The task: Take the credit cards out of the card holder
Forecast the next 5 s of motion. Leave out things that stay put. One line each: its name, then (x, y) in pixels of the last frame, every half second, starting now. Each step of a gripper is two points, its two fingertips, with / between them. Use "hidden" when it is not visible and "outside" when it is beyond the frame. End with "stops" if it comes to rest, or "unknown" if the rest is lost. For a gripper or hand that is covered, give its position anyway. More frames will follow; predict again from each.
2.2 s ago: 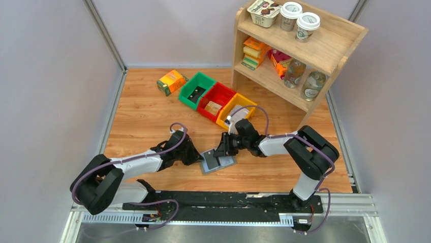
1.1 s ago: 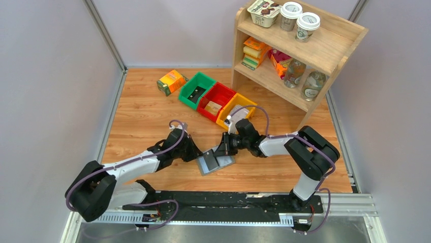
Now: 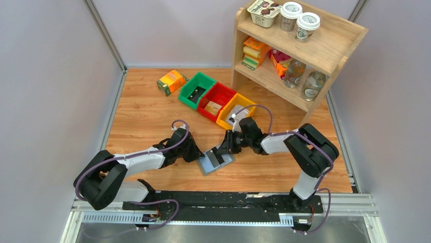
black credit card: (215, 157) (217, 156) (227, 144) (227, 135) (225, 133) (216, 122) (207, 111) (197, 95) stops
robot's left gripper: (204, 156)/(204, 156) (204, 156)/(204, 156) (199, 150)/(205, 148) (210, 133)/(216, 135) (220, 134)/(222, 137) (222, 133)/(222, 133) (204, 113)/(204, 113) (193, 92)/(193, 92) (192, 92)/(192, 92) (195, 95)/(195, 94) (191, 95)/(193, 91)
robot's right gripper: (217, 152)/(218, 152) (218, 151)/(218, 151) (229, 140)/(229, 140) (231, 131)/(231, 131) (230, 131)/(230, 131) (230, 131)/(231, 130) (238, 129)/(251, 124) (248, 129)/(264, 127) (250, 128)/(267, 126) (250, 128)/(267, 127) (246, 129)/(263, 127)

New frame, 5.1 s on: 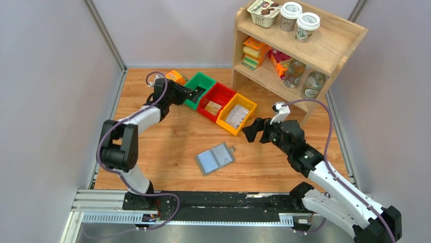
white card with black stripe: (223, 155) (223, 155) (223, 155) (223, 155) (224, 155) (224, 155) (223, 155) (219, 156) (213, 160) stops
robot's left gripper: (189, 94)/(191, 89) (197, 131)/(202, 129) (198, 153)/(204, 152) (198, 160)/(204, 159) (200, 161)/(203, 161) (200, 161)/(204, 161) (200, 161)/(204, 161) (201, 161)/(204, 160) (201, 161)/(204, 161) (201, 161)/(204, 160) (196, 156)/(200, 156)
robot's right gripper: (243, 129)/(259, 126) (221, 145)/(236, 139) (217, 152)/(228, 147) (218, 157)/(230, 153) (219, 157)/(230, 154) (217, 157)/(229, 153) (216, 155)/(223, 152) (211, 157)/(217, 154) (212, 159)/(219, 156) (221, 153)/(231, 149) (216, 152)/(224, 150)

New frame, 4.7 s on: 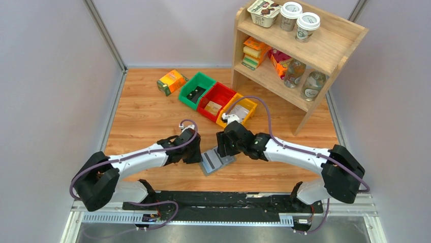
white card with black stripe: (211, 160) (211, 161) (213, 160) (213, 160) (213, 160) (218, 156) (227, 149) (231, 127) hidden (238, 113) (238, 113)
robot's left gripper: (199, 160)/(202, 160) (202, 155)/(204, 155) (207, 160)/(207, 160) (208, 159)/(208, 159) (208, 159)/(208, 159) (208, 159)/(208, 159) (203, 158)/(203, 158) (178, 145)/(189, 143) (146, 136)/(160, 134) (137, 140)/(153, 139) (137, 140)/(153, 139)
robot's right gripper: (218, 151)/(229, 148) (215, 153)/(222, 152) (216, 154)/(221, 154) (216, 154)/(219, 154) (217, 156)/(217, 156) (221, 152)/(221, 152) (229, 147)/(229, 147) (233, 121)/(233, 121) (235, 116)/(235, 116) (231, 116)/(231, 116) (231, 119)/(231, 119)

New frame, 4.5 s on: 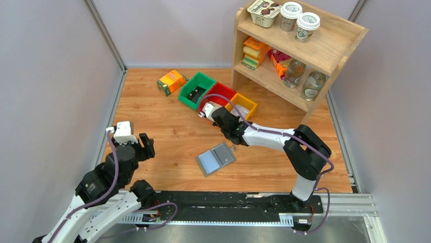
black credit card: (223, 154) (223, 154) (223, 154) (223, 154) (223, 154) (223, 154) (222, 155) (219, 154) (212, 157) (209, 160) (208, 160)
robot's left gripper: (137, 140)/(153, 139) (137, 140)/(153, 139) (137, 140)/(153, 139) (157, 141)/(171, 142) (184, 153)/(196, 152) (194, 160)/(204, 159) (197, 162)/(205, 161) (200, 162)/(206, 161) (196, 161)/(202, 160) (194, 159)/(200, 158) (200, 159)/(205, 158)
robot's right gripper: (231, 116)/(231, 116) (231, 119)/(231, 119) (230, 124)/(233, 117) (227, 123)/(238, 112) (224, 140)/(235, 134) (222, 155)/(231, 152) (220, 158)/(229, 155) (215, 155)/(219, 153) (208, 161)/(211, 159) (207, 160)/(212, 158) (210, 158)/(215, 156)

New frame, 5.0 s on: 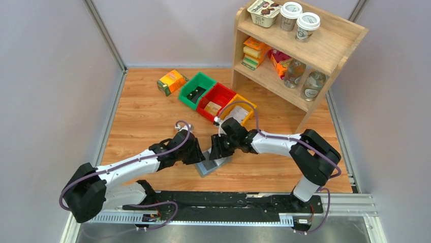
robot's right gripper: (210, 158)/(215, 157) (210, 160)/(214, 159) (210, 158)/(214, 157) (212, 157)/(217, 156) (214, 157)/(219, 156) (216, 154)/(221, 153) (220, 157)/(222, 157) stops

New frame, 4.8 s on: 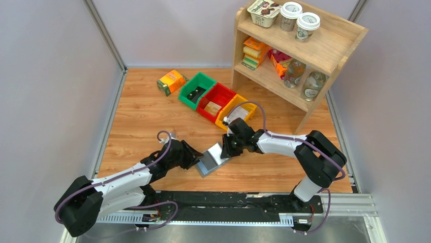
black credit card: (208, 161) (214, 158) (220, 155) (222, 154) (222, 154) (222, 154) (222, 154) (222, 154) (222, 152) (220, 152) (215, 153)
robot's left gripper: (199, 159)/(203, 154) (211, 148)/(215, 144) (219, 145)/(224, 142) (210, 157)/(216, 154) (211, 158)/(218, 154) (213, 157)/(219, 153) (216, 155)/(220, 153) (217, 154)/(218, 153) (219, 153)/(220, 152) (220, 152)/(220, 152) (213, 154)/(213, 154)
robot's right gripper: (221, 157)/(223, 156) (224, 154)/(226, 153) (228, 145)/(230, 145) (224, 153)/(226, 153) stops

